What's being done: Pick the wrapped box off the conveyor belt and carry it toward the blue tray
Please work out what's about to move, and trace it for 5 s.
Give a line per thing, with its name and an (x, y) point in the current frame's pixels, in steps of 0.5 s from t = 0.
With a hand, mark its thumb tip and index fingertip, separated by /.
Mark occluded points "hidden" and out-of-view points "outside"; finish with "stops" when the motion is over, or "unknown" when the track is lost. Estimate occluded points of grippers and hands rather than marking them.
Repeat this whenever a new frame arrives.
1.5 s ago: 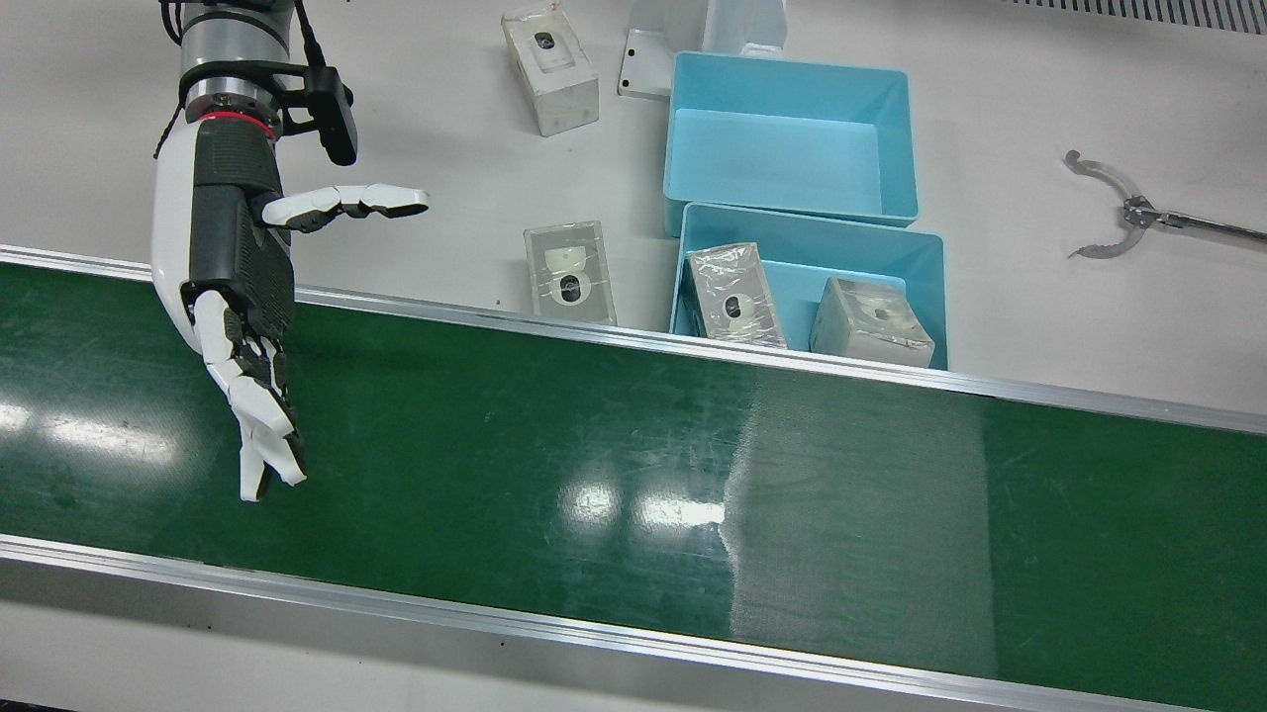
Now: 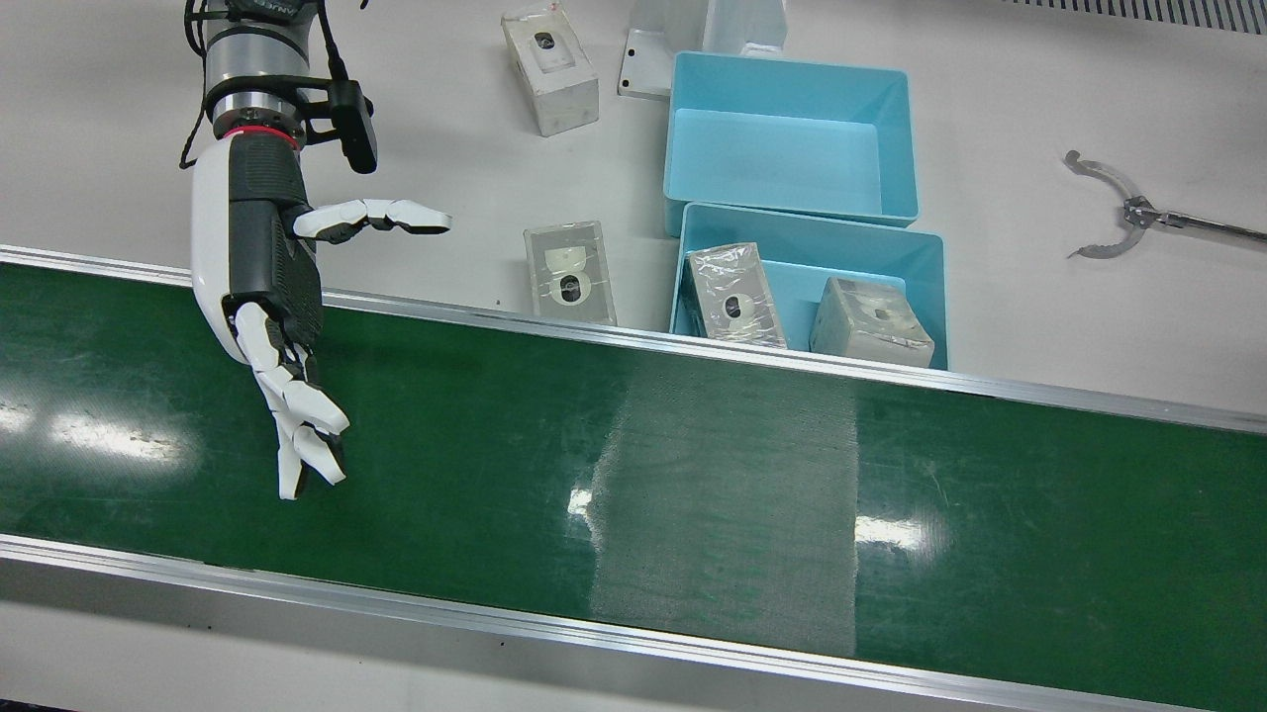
large plastic-wrapped box: hidden hidden (1263, 572) (1251, 573) (1234, 576) (1216, 574) (1194, 565) (1172, 556) (1142, 548) (1096, 541) (1050, 534)
five-fingered robot hand: (447, 222)/(344, 423) (457, 222)/(358, 422) (461, 223)/(365, 420) (471, 224)/(379, 417) (483, 225)/(395, 415) (489, 242)/(406, 424) (485, 293)/(408, 457) (480, 343)/(410, 489) (487, 368)/(422, 515) (521, 336)/(457, 526) (547, 304)/(481, 534)

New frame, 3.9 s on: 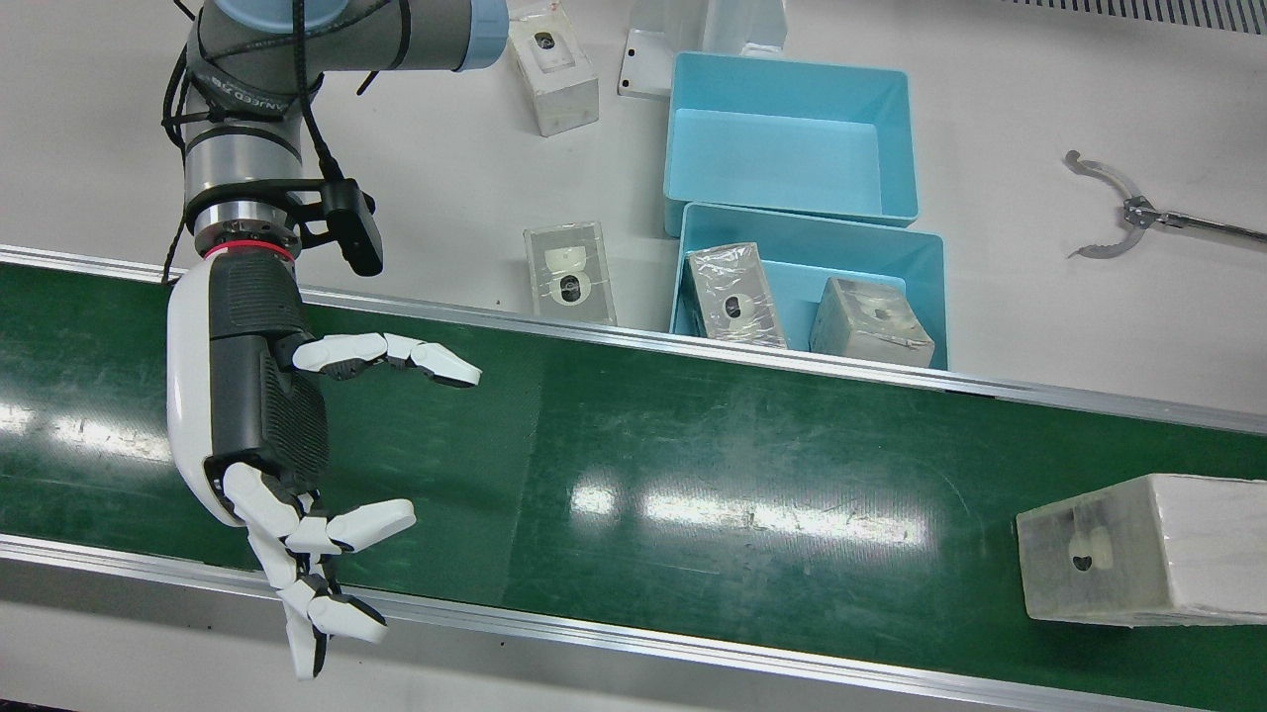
large plastic-wrapped box: (1156, 550) (1110, 543) (1064, 536) (1013, 528) (961, 521) (909, 513) (856, 505) (803, 498) (757, 492) (719, 486) (680, 480)
metal reacher tool: (1150, 214) (1150, 214) (1150, 214) (1150, 214) (1150, 214) (1150, 214) (1150, 214) (1150, 214) (1159, 224) (1177, 245) (1185, 272)
five-fingered robot hand: (477, 378)/(412, 512) (511, 346)/(446, 523) (545, 314)/(481, 534) (488, 276)/(402, 517) (406, 236)/(289, 491) (365, 216)/(236, 478) (406, 236)/(301, 488) (450, 292)/(357, 541) (482, 323)/(400, 568) (504, 325)/(432, 565) (525, 327)/(462, 562)

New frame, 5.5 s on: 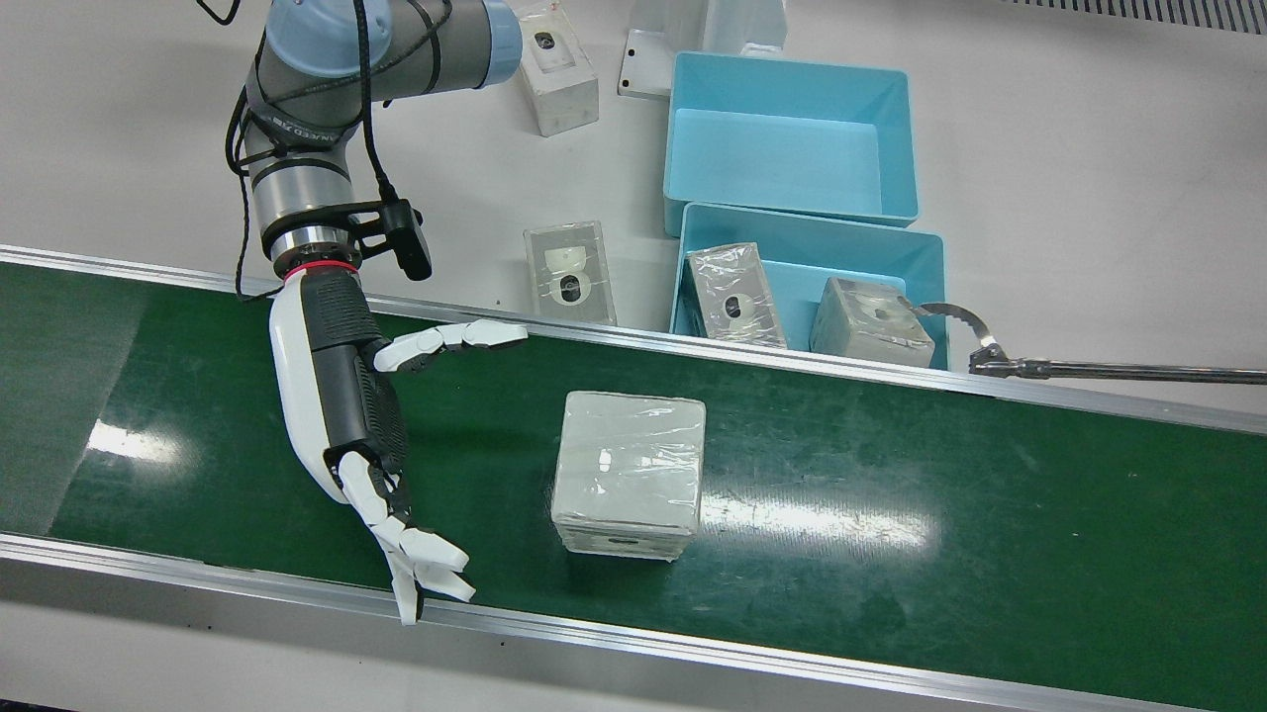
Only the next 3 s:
large plastic-wrapped box: (630, 475) (564, 466) (499, 457) (530, 400) (618, 349) (722, 300) (827, 251)
small plastic-wrapped box: (871, 328) (873, 296) (875, 264) hidden hidden hidden hidden
metal reacher tool: (1059, 366) (1056, 311) (1053, 257) hidden hidden hidden hidden
five-fingered robot hand: (527, 332)/(465, 560) (529, 351)/(480, 541) (531, 369)/(494, 523) (527, 316)/(523, 483) (613, 223)/(630, 379) (727, 118)/(761, 255) (842, 13)/(892, 131)

